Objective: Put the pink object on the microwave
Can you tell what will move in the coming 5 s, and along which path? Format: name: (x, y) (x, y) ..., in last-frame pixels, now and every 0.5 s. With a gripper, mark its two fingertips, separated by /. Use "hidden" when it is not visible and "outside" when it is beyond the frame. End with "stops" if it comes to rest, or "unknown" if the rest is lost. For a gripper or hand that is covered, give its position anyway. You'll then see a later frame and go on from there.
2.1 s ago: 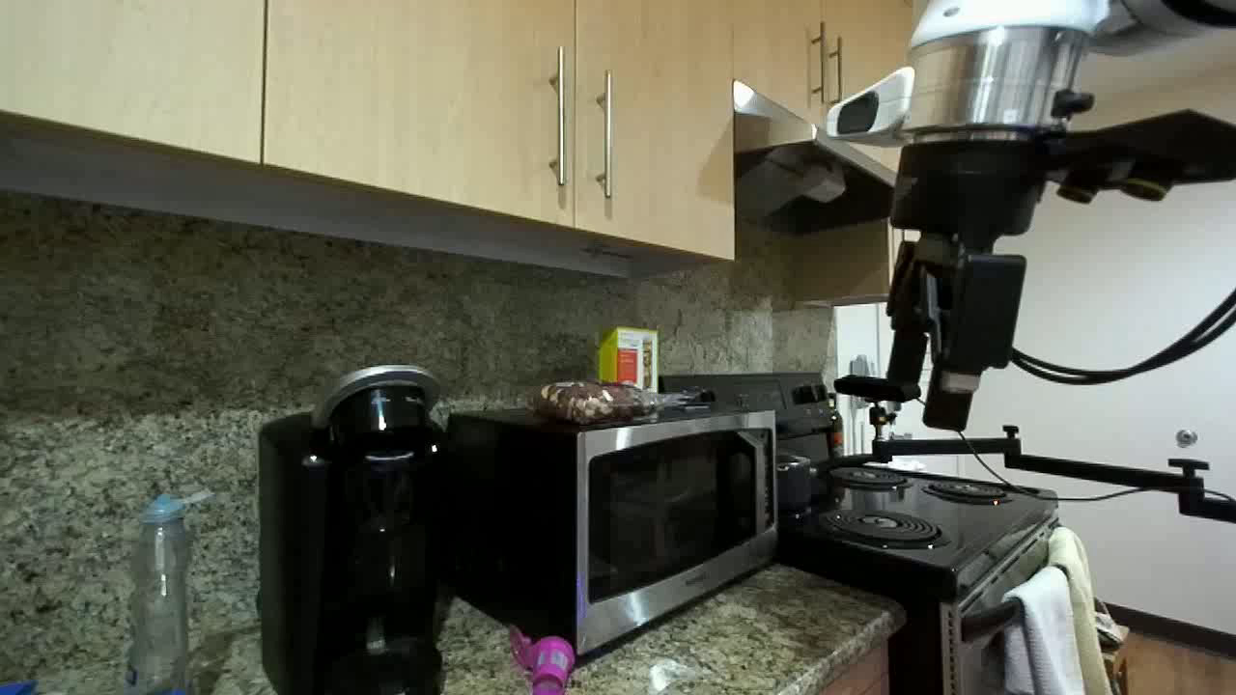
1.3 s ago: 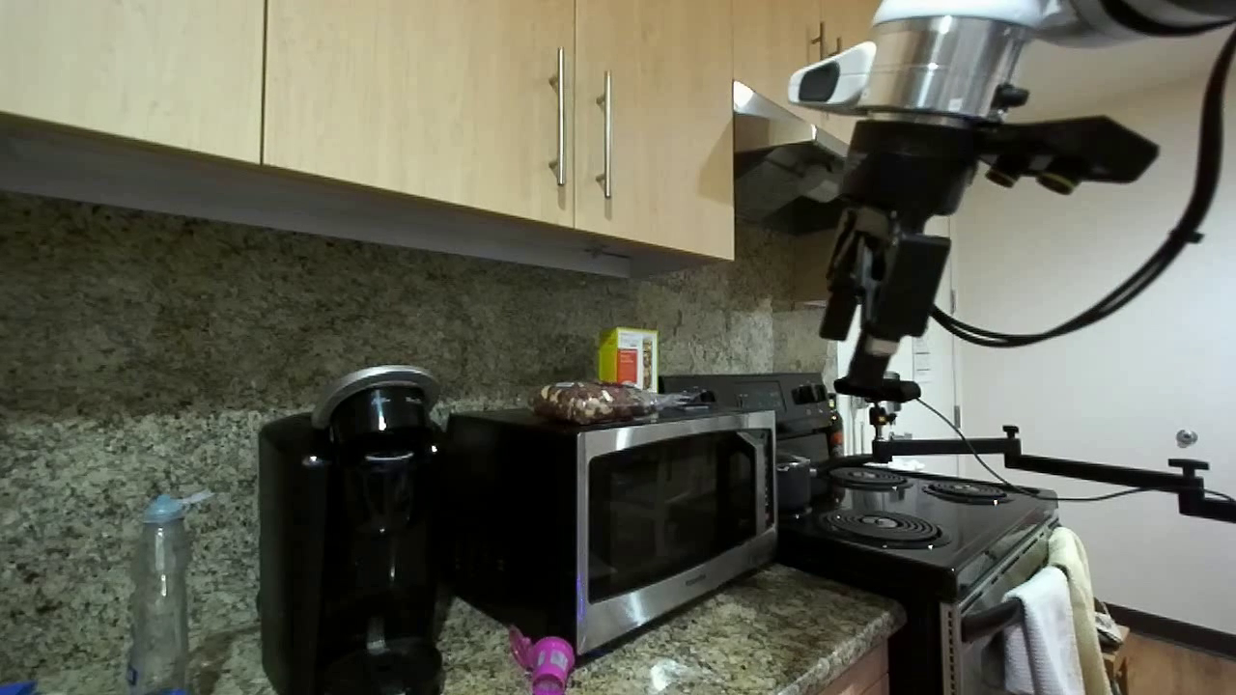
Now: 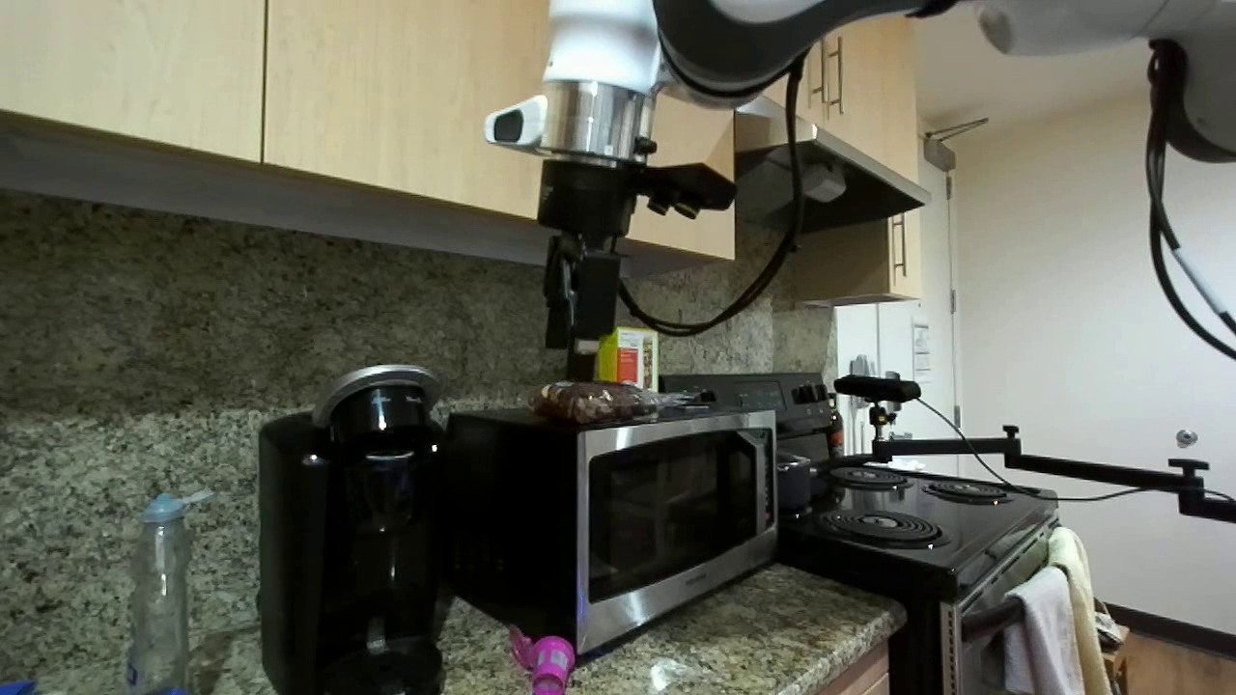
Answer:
gripper: (558, 349)/(576, 379) (521, 410)/(535, 447) (491, 515)/(498, 561) (497, 568)/(508, 619) (493, 581)/(505, 634) (494, 582)/(503, 635) (493, 589)/(461, 636) (486, 576)/(440, 623) (517, 569)/(469, 626) (556, 586)/(505, 658) (576, 590)/(529, 667)

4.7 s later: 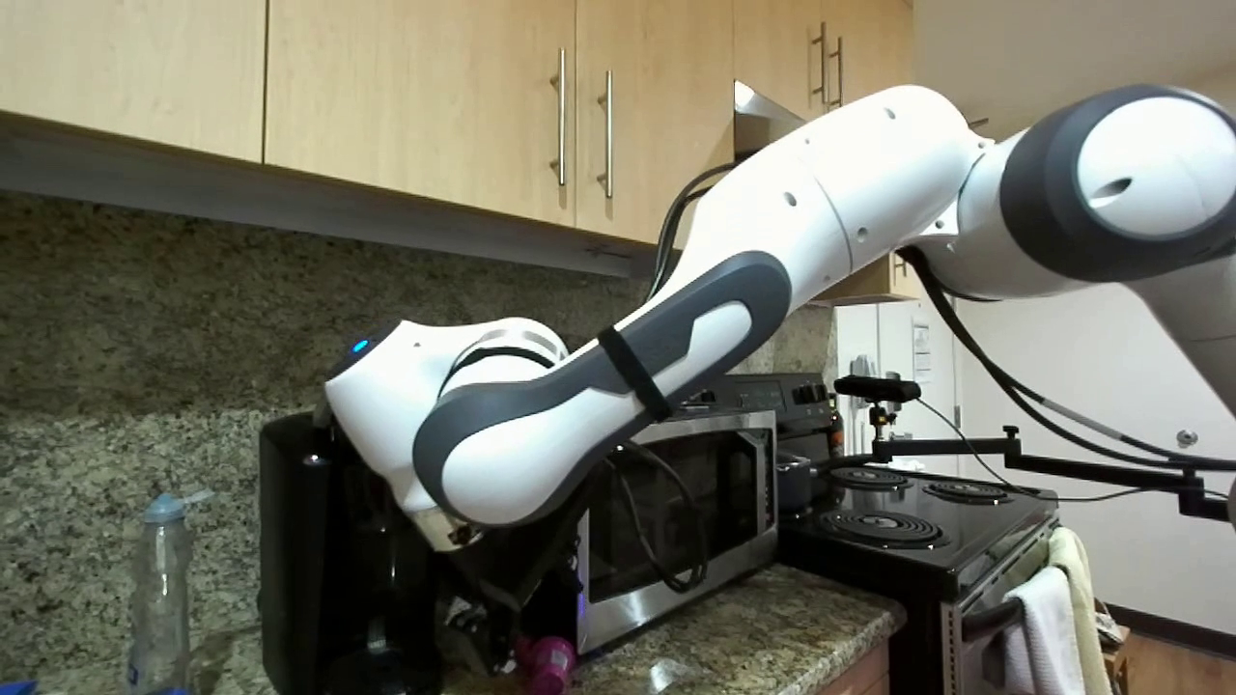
pink plastic cup with handle: (547, 660) (547, 660) (547, 660) (547, 660) (547, 660) (547, 660) (548, 662) (549, 661) (539, 653) (504, 612) (510, 583)
gripper: (575, 589)/(528, 666) (569, 585)/(527, 663) (531, 597)/(496, 673) (532, 606)/(501, 681) (533, 620)/(502, 693) (548, 616)/(516, 686) (546, 632)/(526, 675) (536, 646)/(533, 654) (536, 642)/(534, 645) (486, 584)/(484, 586) (492, 560)/(490, 562)

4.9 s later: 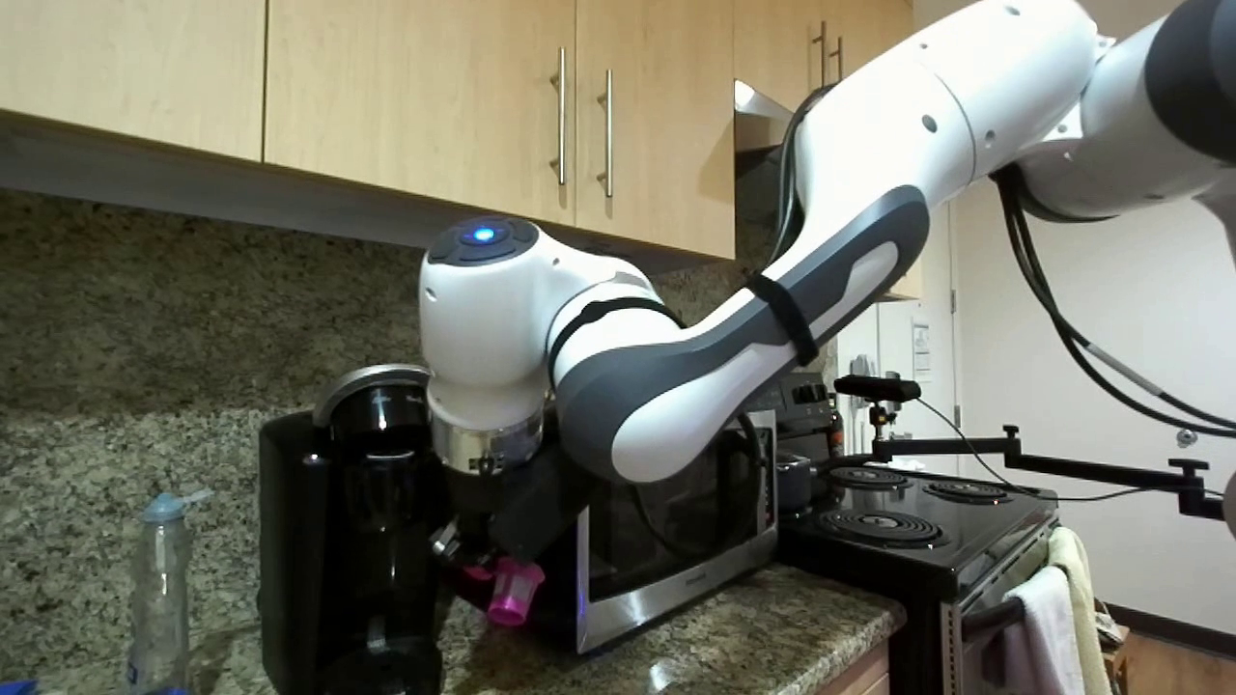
pink plastic cup with handle: (508, 589) (521, 545) (565, 474) (611, 418) (684, 348) (744, 293) (727, 282) (686, 253) hidden hidden hidden
gripper: (492, 560)/(490, 562) (503, 519)/(500, 521) (566, 425)/(564, 426) (571, 422)/(568, 424) (696, 296)/(693, 297) (736, 269)/(733, 270) (723, 232)/(721, 233) (674, 221)/(672, 222) (660, 245)/(658, 246) (651, 294)/(649, 295) (665, 318)/(664, 320)

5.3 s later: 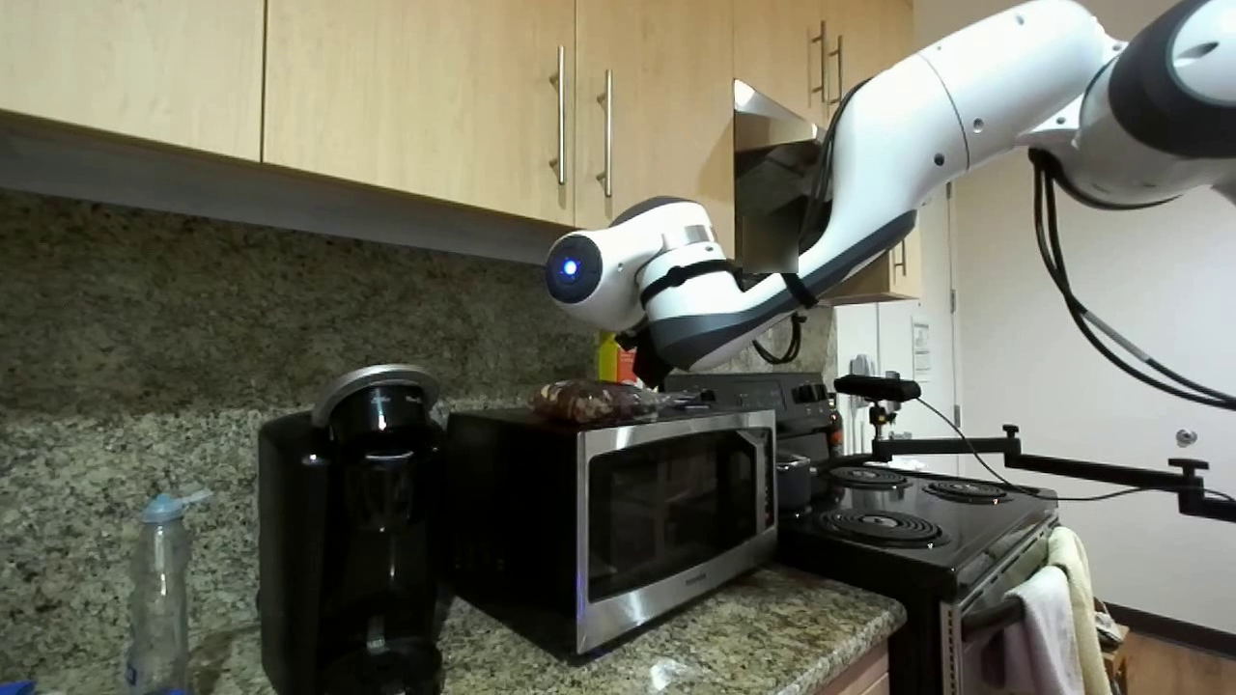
gripper: (666, 322)/(664, 323) (675, 354)/(674, 356) (652, 367)/(651, 369) (645, 371)/(644, 373) (668, 378)/(667, 381) (674, 361)/(661, 382) (692, 326)/(658, 357) (738, 299)/(691, 322) (827, 328)/(768, 345) (864, 325)/(800, 338) (863, 328)/(798, 341)

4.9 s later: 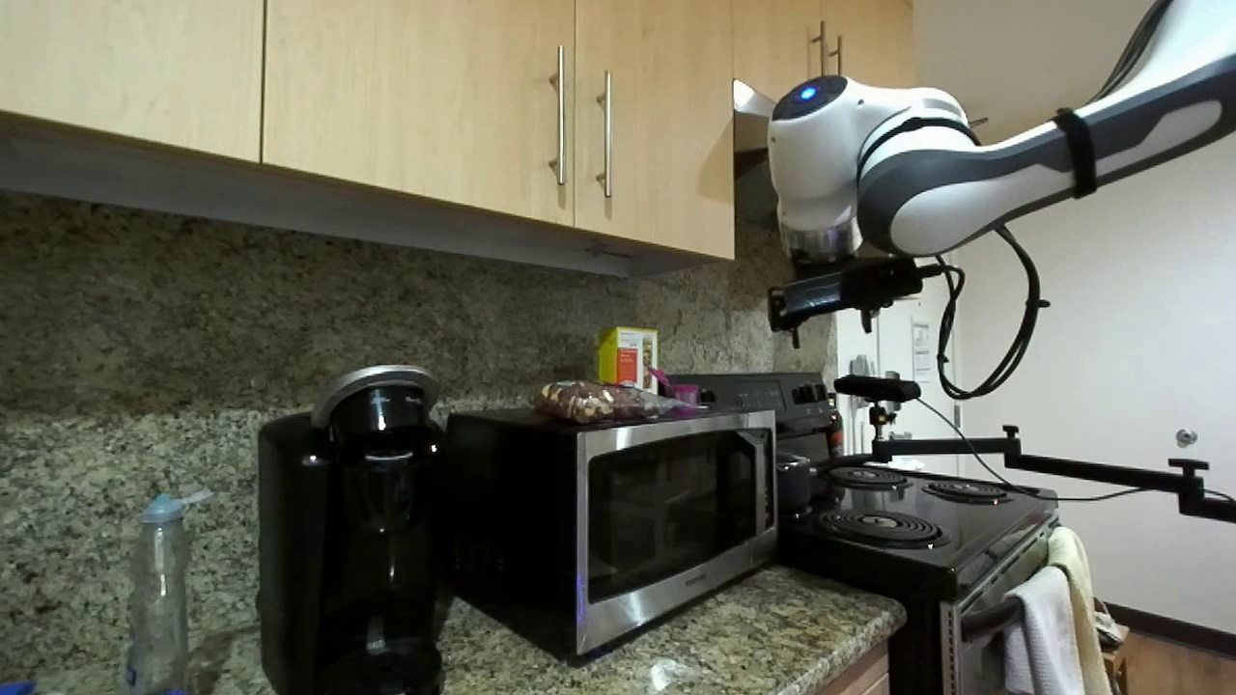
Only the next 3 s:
gripper: (863, 328)/(799, 341) (813, 355)/(749, 358) (762, 424)/(697, 432) (753, 443)/(684, 446) (776, 458)/(713, 473) (837, 460)/(796, 479) (892, 462)/(881, 475)

